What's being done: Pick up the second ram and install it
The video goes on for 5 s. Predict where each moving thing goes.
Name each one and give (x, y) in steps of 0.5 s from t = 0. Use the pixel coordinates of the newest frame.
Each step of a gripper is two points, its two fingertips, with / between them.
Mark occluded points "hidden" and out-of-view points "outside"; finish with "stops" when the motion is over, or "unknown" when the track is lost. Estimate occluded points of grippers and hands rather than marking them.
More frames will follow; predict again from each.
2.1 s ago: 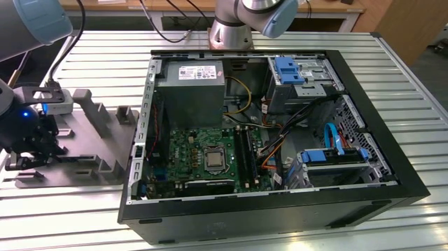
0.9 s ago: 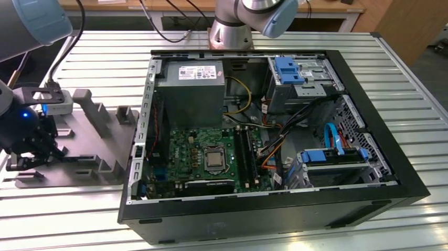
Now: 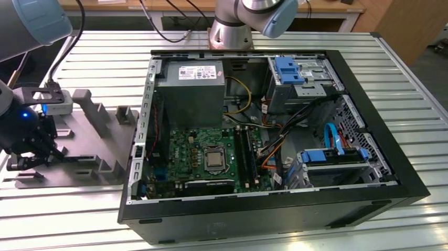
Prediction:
blue RAM stick: (60, 160) (60, 160) (60, 160) (60, 160) (60, 160) (60, 159) (59, 159) (58, 158) (57, 157) (56, 155) (53, 152)
gripper: (65, 165)/(65, 166) (65, 165)/(65, 166) (65, 165)/(65, 166) (65, 165)/(64, 166) (65, 165)/(64, 166) (64, 165)/(64, 165) (64, 165)/(64, 165) (64, 164)/(64, 165) (63, 164)/(63, 164) (61, 162)/(60, 162) (57, 159)/(57, 160)

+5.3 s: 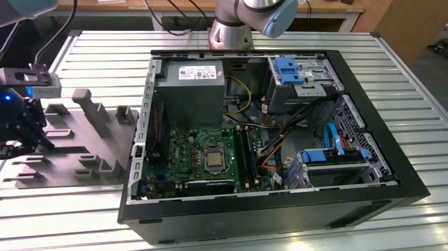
blue RAM stick: (51, 151) (48, 147) (43, 142) (38, 137) (29, 128) (21, 120) (15, 113) (9, 107) (5, 102) (1, 97) (0, 95)
gripper: (55, 157)/(55, 158) (51, 154)/(51, 154) (47, 150)/(46, 150) (41, 144)/(41, 145) (35, 140)/(35, 140) (22, 128)/(22, 129) (14, 122)/(14, 123) (8, 117)/(8, 117) (1, 111)/(1, 111) outside outside

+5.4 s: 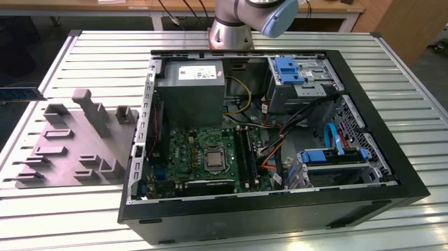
blue RAM stick: (0, 94) (3, 94) (11, 94) (24, 94) (38, 94) (52, 94) (67, 94) (81, 93) (96, 93) (110, 93) (125, 92)
gripper: outside outside (10, 104)/(10, 105) (22, 104)/(22, 105) (35, 103)/(35, 104) (49, 103)/(49, 103) (64, 102)/(64, 103) (79, 102)/(79, 102) (94, 101)/(94, 102) (109, 100)/(109, 101) (124, 100)/(124, 100)

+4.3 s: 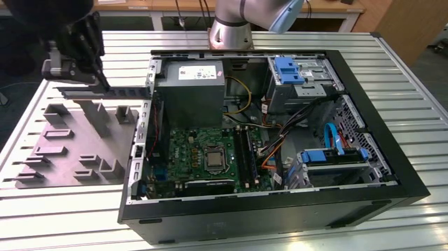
blue RAM stick: (104, 93) (119, 92) (134, 92) (148, 92) (162, 92) (175, 91) (190, 91) (205, 90) (216, 90) (224, 91) (226, 94)
gripper: (103, 101)/(103, 101) (118, 100)/(118, 101) (132, 99)/(132, 100) (147, 99)/(147, 99) (161, 98)/(161, 98) (176, 97)/(176, 98) (190, 96)/(190, 97) (204, 96)/(204, 96) (218, 95)/(218, 96) (223, 96)/(223, 97) (224, 99)/(224, 100)

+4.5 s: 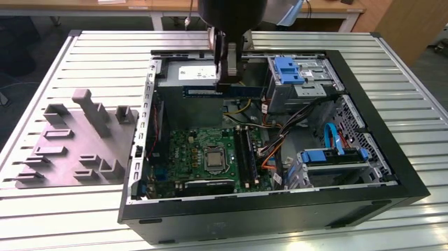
blue RAM stick: (224, 91) (226, 94) (227, 98) (229, 101) (231, 104) (232, 106) stops
gripper: (223, 96)/(223, 97) (224, 99)/(224, 100) (228, 102)/(228, 103) (230, 105)/(231, 106) (231, 107)/(231, 108) (232, 109)/(232, 110) stops

